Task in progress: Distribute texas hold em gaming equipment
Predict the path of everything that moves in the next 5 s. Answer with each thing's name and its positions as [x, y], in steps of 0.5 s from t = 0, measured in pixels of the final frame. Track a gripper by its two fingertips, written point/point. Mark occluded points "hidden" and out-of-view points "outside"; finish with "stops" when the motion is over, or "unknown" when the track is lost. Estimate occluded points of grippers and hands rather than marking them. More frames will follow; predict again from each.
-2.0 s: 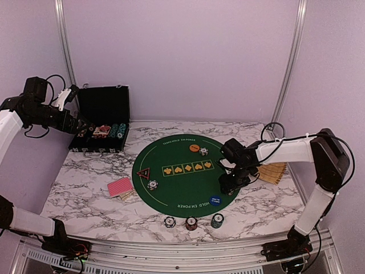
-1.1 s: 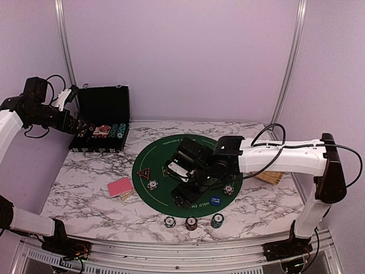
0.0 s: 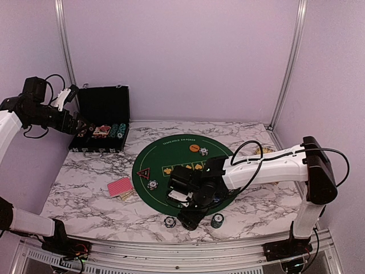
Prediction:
small stack of black and red chips: [192, 221] [192, 221] [192, 221] hidden hidden hidden hidden hidden [156, 196] stops
robot's right gripper: [185, 227]/[195, 214] [186, 227]/[194, 215] [186, 226]/[193, 216] [187, 226]/[193, 218] [182, 218]/[188, 211] [158, 206]/[165, 199] [153, 195]/[159, 190] [151, 197]/[159, 191] [150, 194]/[162, 184] [171, 199]/[185, 186] [186, 232]/[199, 215]

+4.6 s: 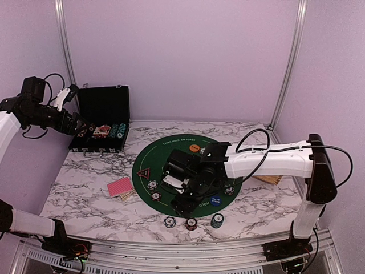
small stack of black and red chips: [192, 223] hidden hidden hidden hidden hidden hidden hidden hidden hidden [216, 155]
robot's right gripper: [177, 215]/[191, 199] [184, 231]/[197, 215] [183, 230]/[194, 216] [185, 228]/[194, 217] [187, 226]/[194, 218] [188, 224]/[194, 217] [189, 207]/[196, 200] [201, 156]/[208, 153] [210, 152]/[218, 150] [213, 155]/[220, 153] [210, 155]/[222, 152]

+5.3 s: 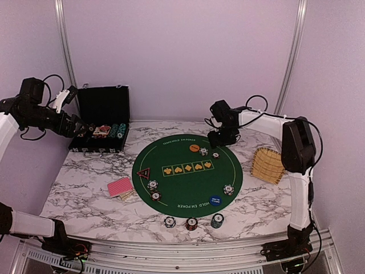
robot's right gripper: [210, 147]/[223, 144] [176, 201]/[193, 186] [177, 229]/[193, 212] [181, 230]/[195, 215] [182, 229]/[194, 216] [185, 229]/[195, 219] [187, 227]/[194, 219] [188, 225]/[194, 218] [190, 219]/[197, 213] [193, 203]/[200, 198] [195, 200]/[202, 195]

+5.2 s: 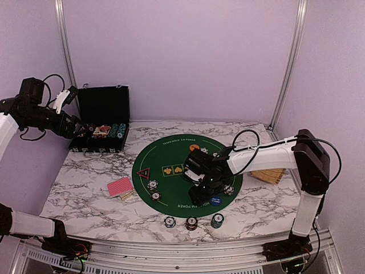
small stack of green chips: [218, 219] [218, 219] [218, 219] [218, 219] [218, 219] [218, 219] [218, 219] hidden hidden hidden [217, 211]
robot's right gripper: [194, 203]/[204, 196] [195, 201]/[205, 195] [183, 218]/[196, 205] [184, 226]/[196, 214] [193, 225]/[205, 213] [206, 223]/[217, 213] [210, 223]/[221, 213] [212, 224]/[223, 214] [214, 226]/[224, 216] [215, 223]/[221, 217] [211, 213]/[218, 207]

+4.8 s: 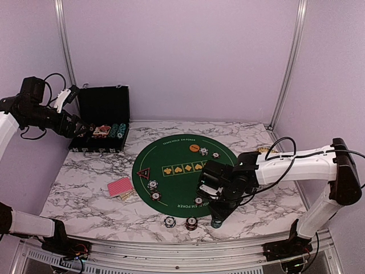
small stack of green chips: [218, 215] hidden hidden hidden hidden [168, 189] stops
robot's right gripper: [214, 219]/[221, 212] [184, 194]/[191, 188] [161, 187]/[167, 181] [159, 186]/[166, 181] [160, 189]/[170, 181] [167, 179]/[177, 172] [203, 209]/[221, 196] [209, 224]/[224, 213] [209, 225]/[221, 216] [211, 225]/[220, 218] [214, 223]/[222, 217]

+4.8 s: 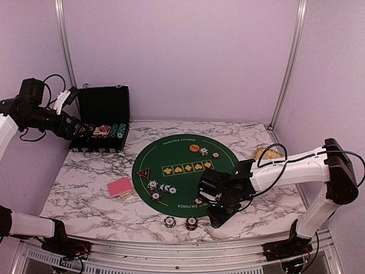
robot's right gripper: [212, 223]/[220, 217] [212, 217]/[220, 210] [209, 168]/[217, 164] [210, 144]/[217, 142] [210, 149]/[217, 147] [210, 148]/[217, 147] [208, 148]/[218, 146] [208, 141]/[221, 138] [199, 184]/[216, 173] [208, 229]/[225, 214] [209, 232]/[225, 218]

